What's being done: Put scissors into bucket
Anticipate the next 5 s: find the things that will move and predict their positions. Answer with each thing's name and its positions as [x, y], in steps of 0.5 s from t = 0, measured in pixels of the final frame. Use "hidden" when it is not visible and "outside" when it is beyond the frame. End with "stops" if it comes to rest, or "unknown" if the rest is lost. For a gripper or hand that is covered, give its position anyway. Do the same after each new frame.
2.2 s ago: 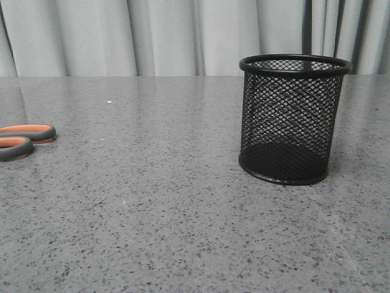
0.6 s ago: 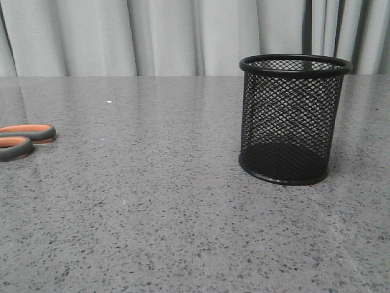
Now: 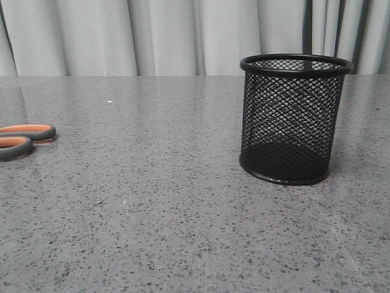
grey and orange scissors: [22, 140] [22, 140] [22, 140] [22, 140] [22, 140] [22, 140] [24, 140] [36, 105] [52, 52] hidden hidden

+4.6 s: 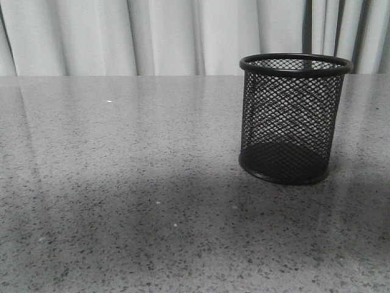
grey and orange scissors: hidden hidden hidden hidden [341, 39] [332, 48] [326, 54] stops
black mesh bucket: [290, 118] [290, 118] [290, 118] [290, 118] [288, 116] [281, 113] [277, 111] stops

